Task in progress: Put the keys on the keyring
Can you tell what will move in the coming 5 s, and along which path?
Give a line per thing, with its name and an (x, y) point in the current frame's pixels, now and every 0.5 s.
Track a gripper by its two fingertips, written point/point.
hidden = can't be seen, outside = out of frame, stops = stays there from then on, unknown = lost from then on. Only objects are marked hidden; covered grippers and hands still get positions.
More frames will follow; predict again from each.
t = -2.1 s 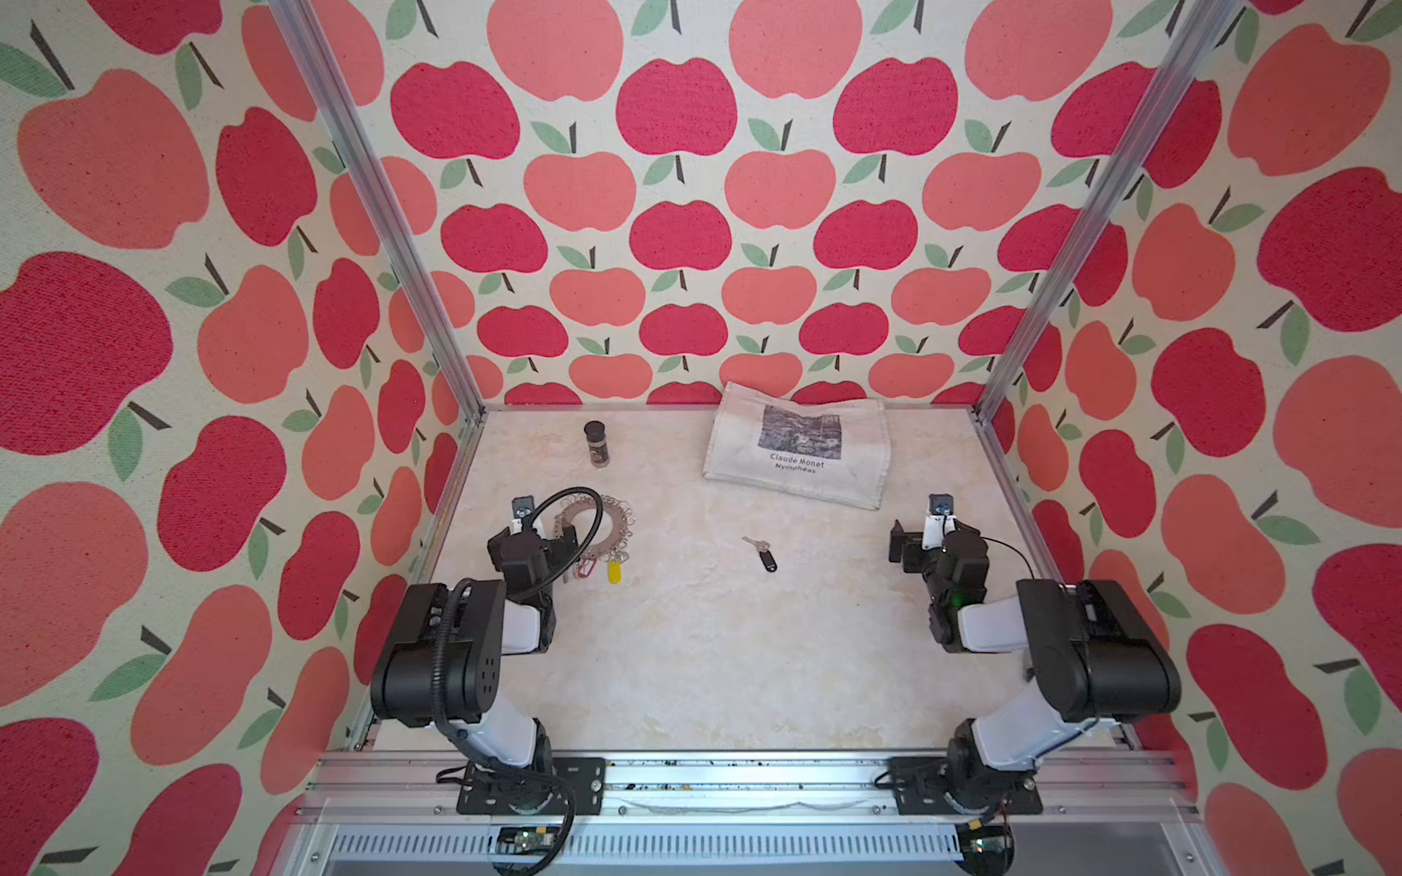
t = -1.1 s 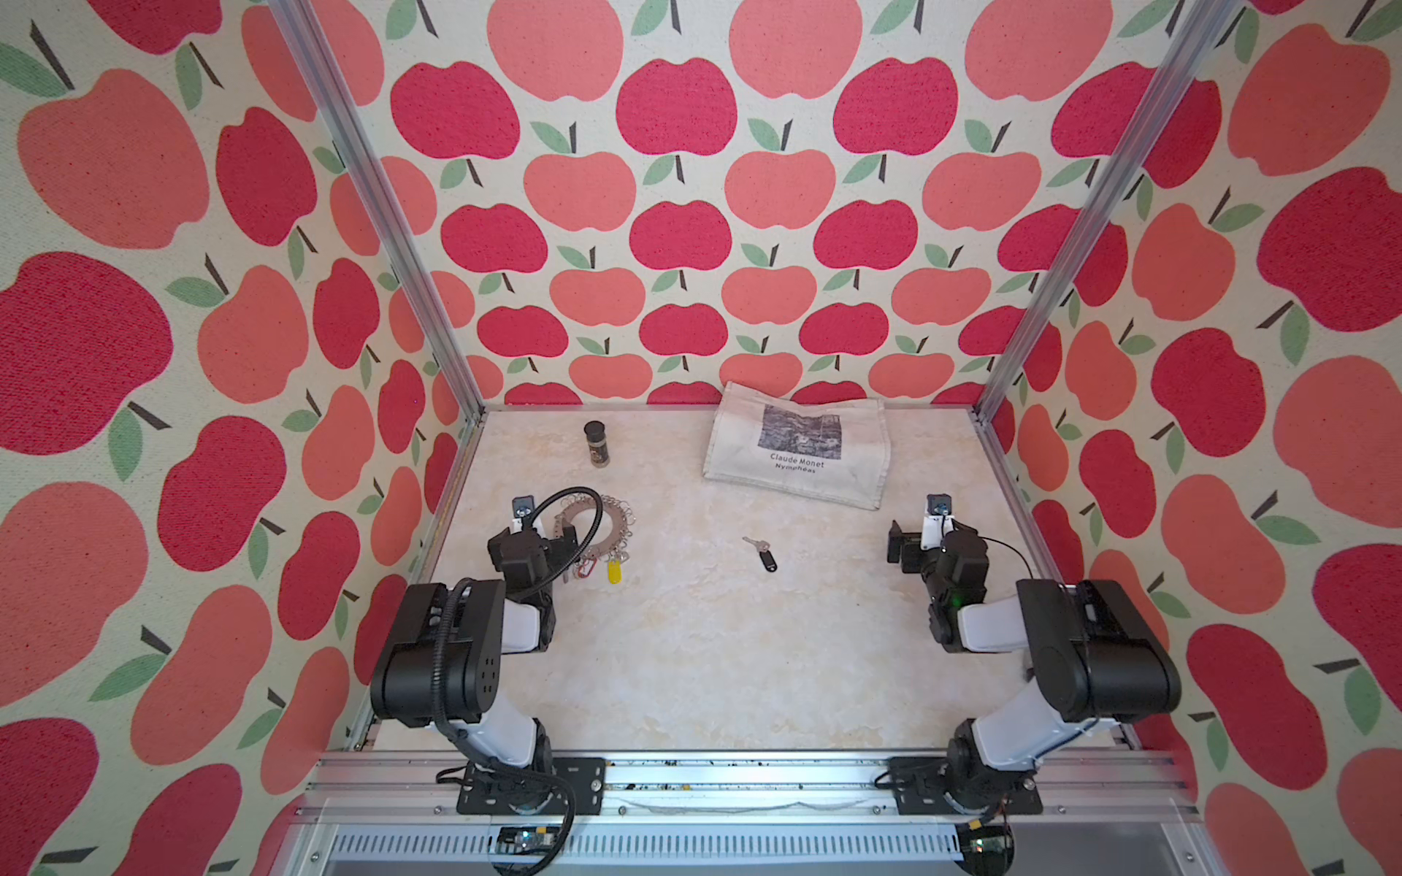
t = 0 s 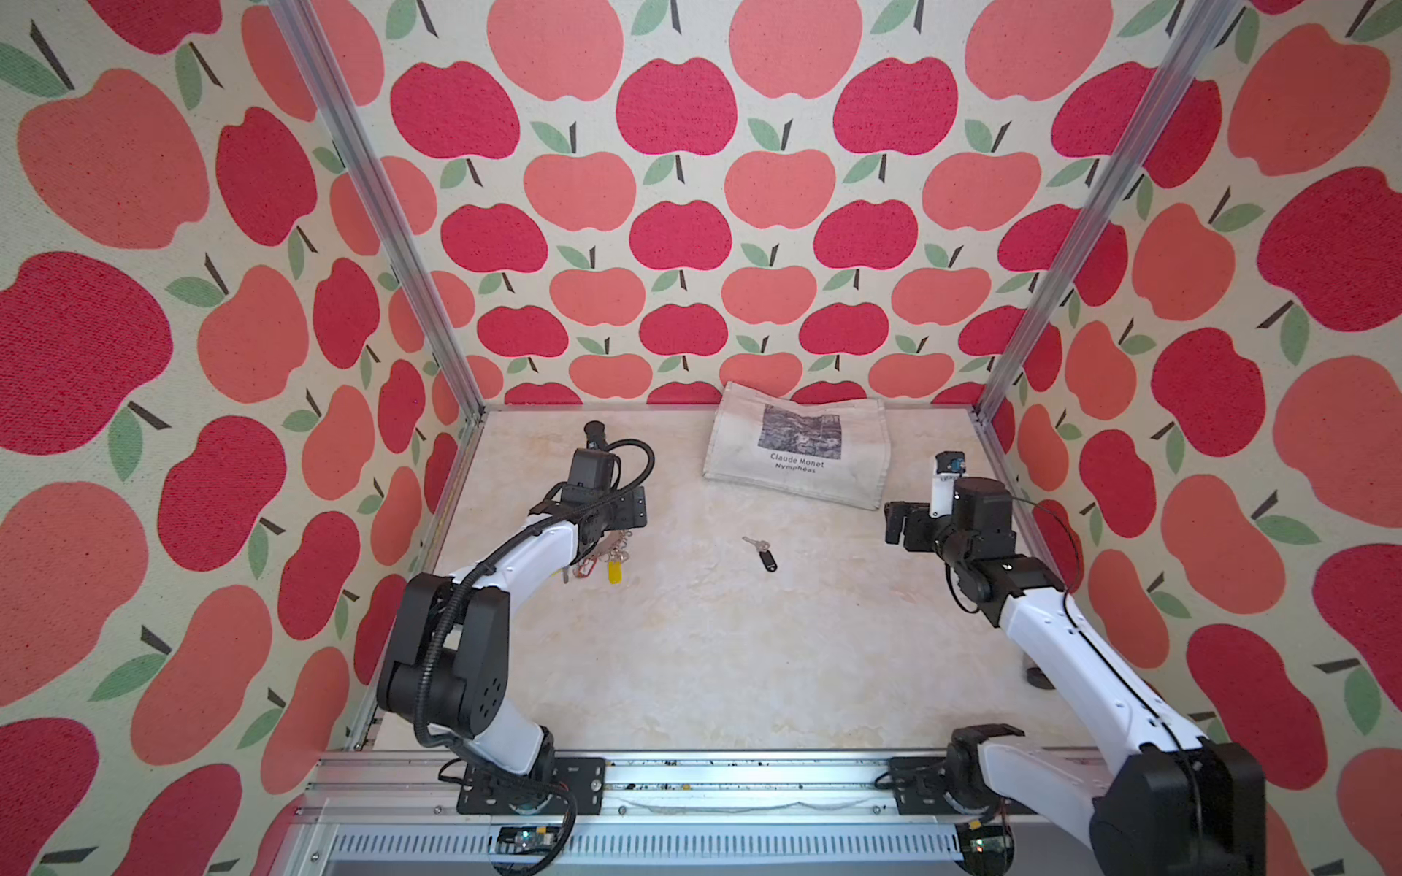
large metal keyring with tagged keys: (589, 528) (589, 528) (622, 538) (652, 548) (661, 553) stops
robot's left gripper: (591, 506)/(639, 503) (603, 525)/(646, 517) (643, 542)/(684, 532) (682, 568)/(722, 558) (689, 577)/(720, 574) (687, 587)/(715, 583) (690, 586)/(716, 582) (683, 576)/(707, 573) stops
robot's right gripper: (888, 507)/(943, 509) (878, 511)/(931, 514) (878, 511)/(932, 513) (856, 522)/(907, 520) (839, 530)/(890, 525) (844, 528)/(895, 523) stops

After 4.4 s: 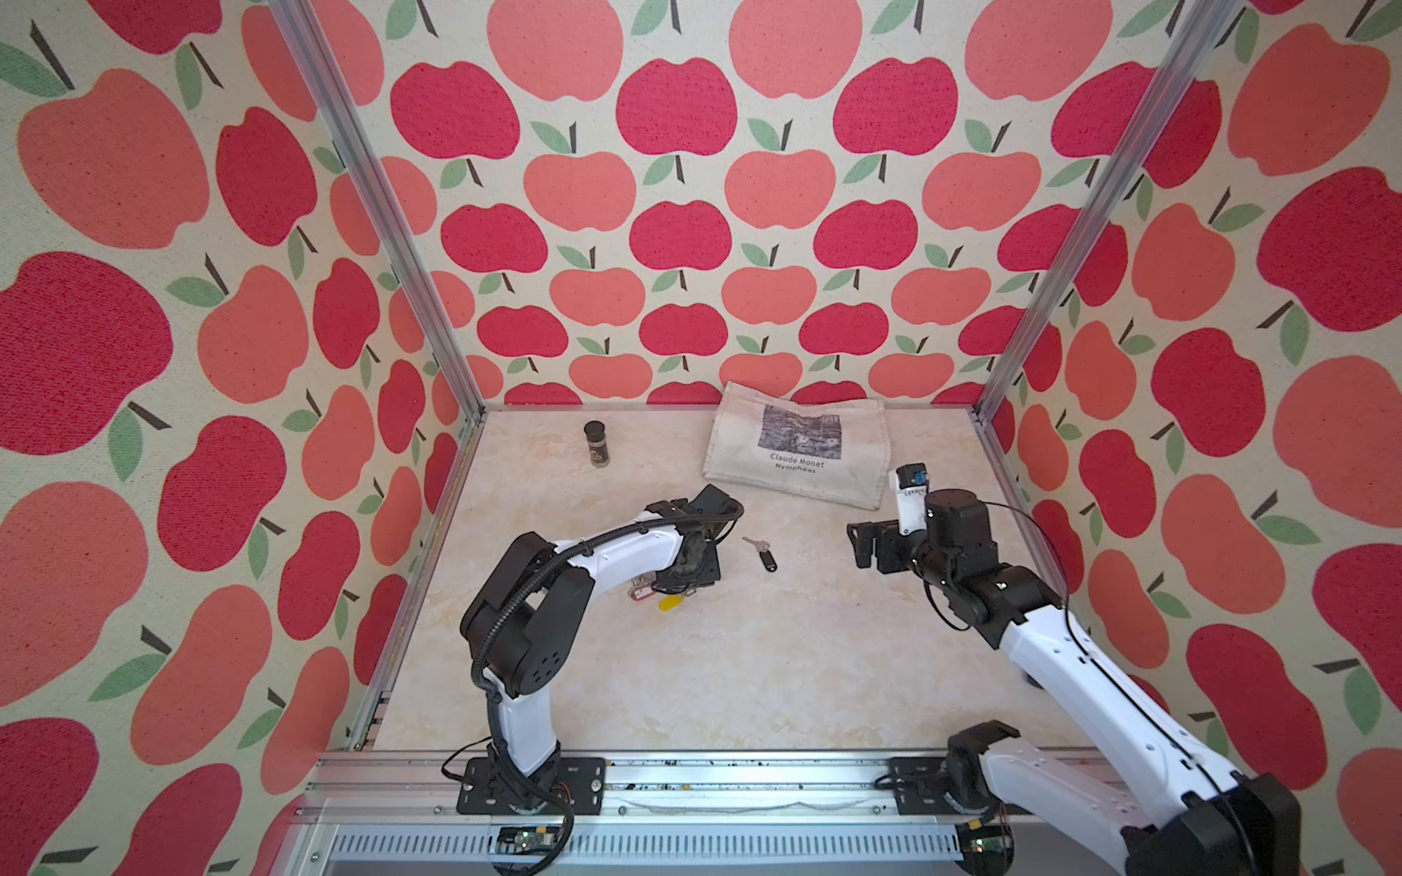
robot's left gripper: (682, 580)/(701, 578) (680, 578)/(700, 575) (689, 578)/(709, 572) (688, 586)/(707, 579) (684, 579)/(702, 572) (677, 582)/(691, 576) (669, 575)/(683, 568) stops

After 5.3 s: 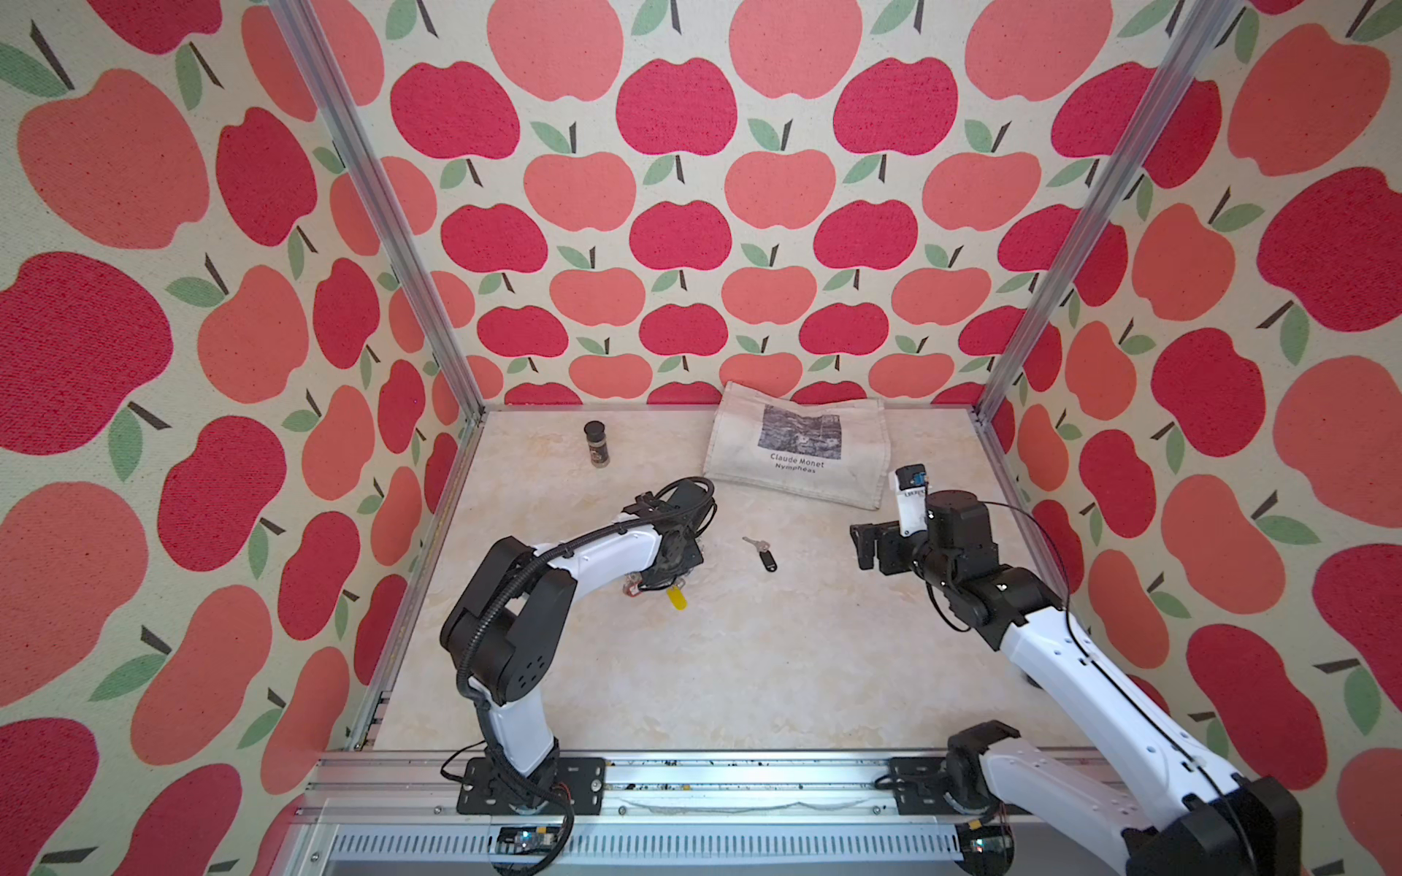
robot's left gripper: (672, 565)/(673, 565) (673, 530)/(674, 530) (637, 567)/(657, 556) (593, 585)/(617, 567) stops
robot's right gripper: (853, 529)/(907, 520) (813, 532)/(860, 514) (724, 546)/(759, 530) (674, 574)/(699, 575) (668, 570)/(683, 572) (669, 566)/(685, 568) (669, 569)/(685, 570) (672, 570)/(683, 571) (677, 571)/(685, 572) (678, 561)/(685, 563) (681, 561)/(682, 561)

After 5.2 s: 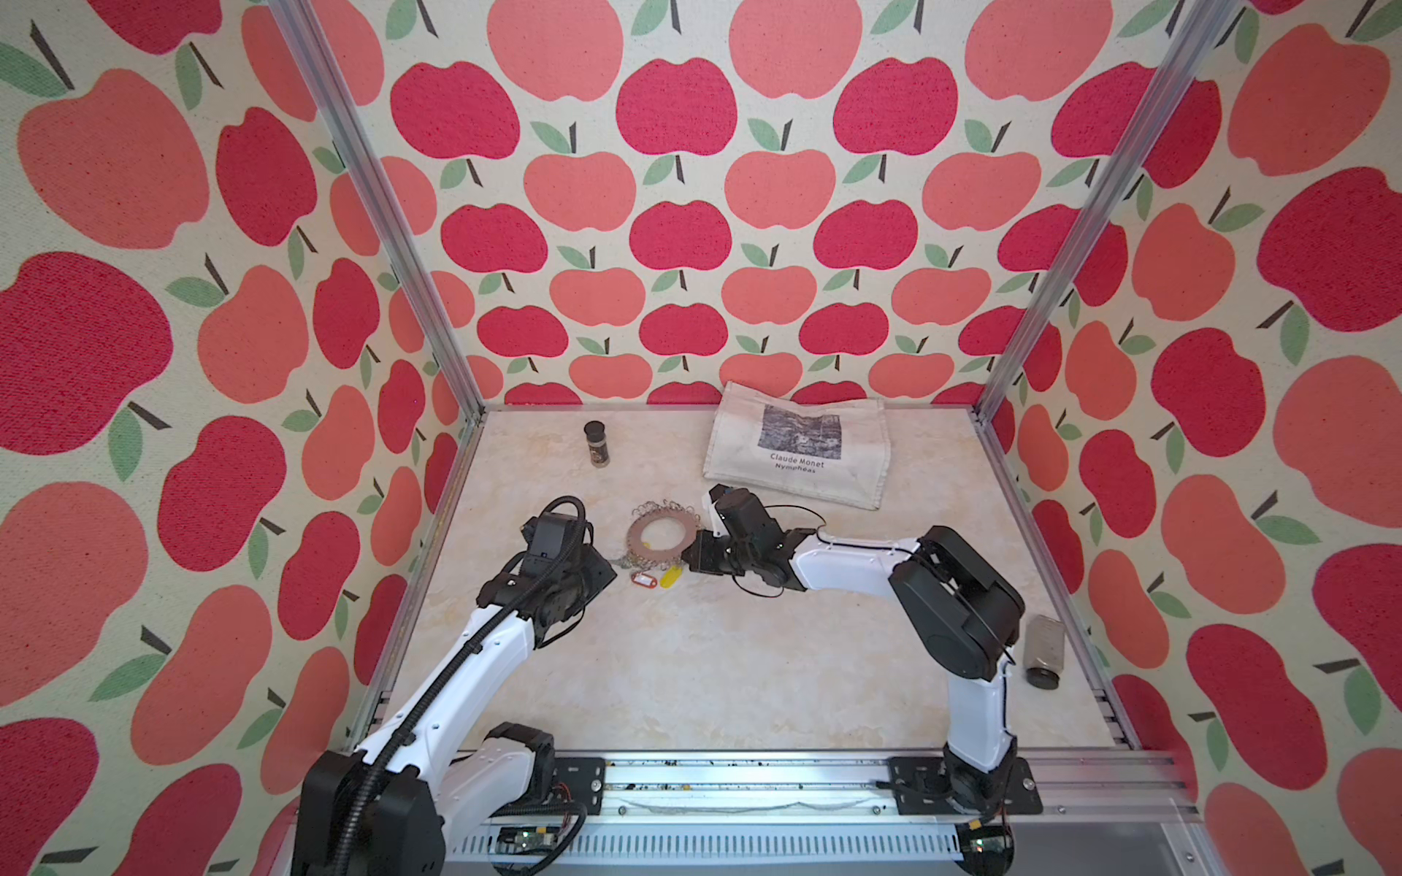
large metal keyring with tagged keys: (662, 537) (684, 565) (705, 593) (714, 604) (714, 604) (714, 604) (713, 604) (717, 594) (729, 574) (727, 580) (723, 591)
robot's left gripper: (588, 583)/(608, 565) (603, 566)/(624, 550) (663, 534)/(685, 527) (662, 541)/(685, 535) (661, 549)/(685, 543) (661, 550)/(685, 544) (659, 552)/(683, 545) (656, 549)/(681, 543) (678, 542)/(702, 541) (729, 542)/(743, 551) (742, 565)/(751, 578)
robot's right gripper: (684, 555)/(684, 555) (699, 537)/(699, 537) (725, 528)/(725, 528) (757, 613)/(769, 607) (762, 607)/(772, 602) (757, 603)/(763, 596) (757, 610)/(761, 603) (757, 608)/(758, 607) (758, 573)/(758, 572) (761, 582)/(761, 581) (759, 590)/(759, 589)

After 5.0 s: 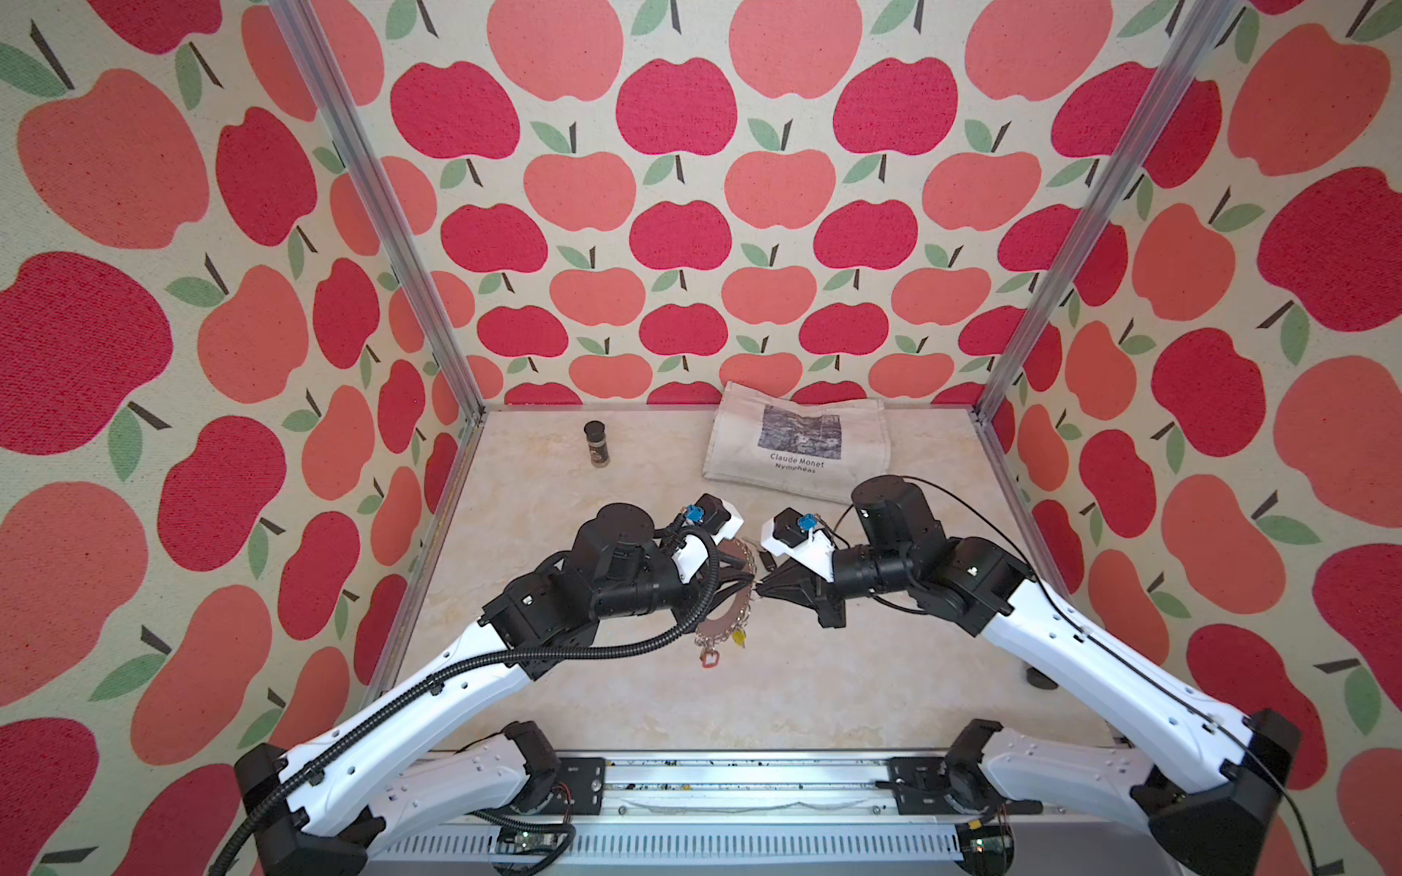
large metal keyring with tagged keys: (723, 591) (723, 596) (725, 598) (721, 602) (721, 604) (754, 609) (747, 613) (737, 618) (747, 616) (737, 614) (754, 613)
robot's left gripper: (743, 565)/(751, 578) (743, 576)/(752, 596) (750, 584)/(756, 600) (754, 592)/(754, 593) (754, 593)/(755, 594) (754, 588)/(755, 589) (750, 584)/(750, 585) (746, 580)/(747, 581) (742, 574)/(742, 575) (746, 579)/(747, 580) (750, 585)/(750, 586)
robot's right gripper: (759, 590)/(759, 589) (758, 594)/(758, 593) (756, 596)/(756, 595) (757, 600)/(757, 599) (757, 601)/(757, 600) (757, 608)/(758, 580) (780, 590)/(783, 557) (766, 599)/(765, 583) (765, 639)/(763, 620) (761, 587)/(764, 566) (758, 589)/(759, 574)

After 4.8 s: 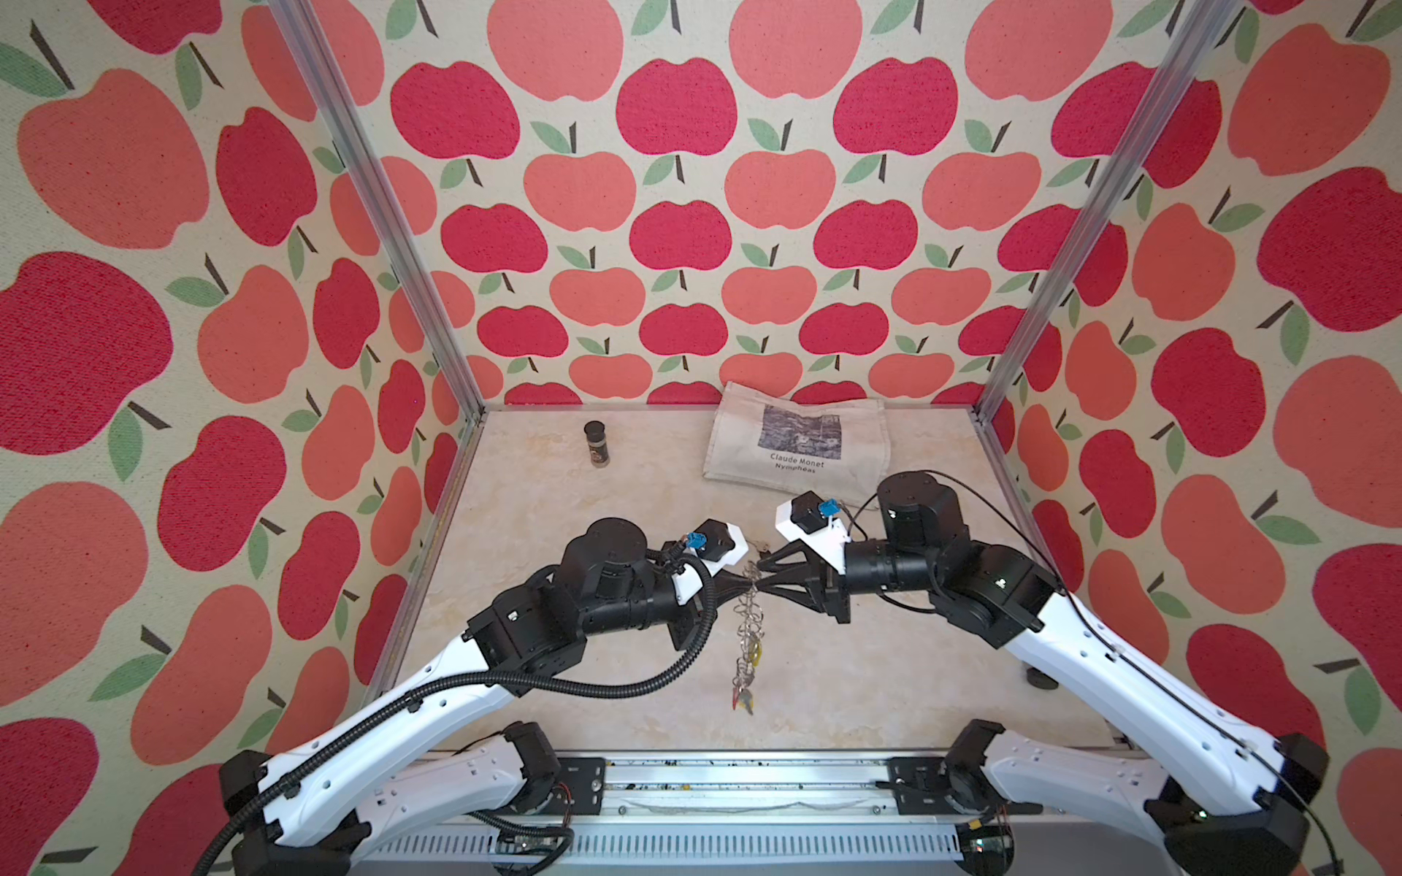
robot's left gripper: (749, 584)/(750, 585) (750, 584)/(750, 585) (741, 565)/(753, 590) (734, 551)/(750, 578) (752, 557)/(760, 570) (760, 557)/(761, 559) (763, 557)/(765, 560) (766, 560)/(766, 561) (755, 556)/(755, 557) (766, 577)/(766, 578) (771, 578)/(771, 579)
robot's right gripper: (758, 585)/(760, 568) (756, 594)/(756, 589) (759, 590)/(759, 589) (764, 568)/(764, 568) (763, 563)/(763, 563) (764, 565)/(764, 565) (767, 565)/(767, 565) (769, 570)/(769, 564) (795, 591)/(799, 552) (785, 584)/(785, 560) (777, 582)/(777, 568)

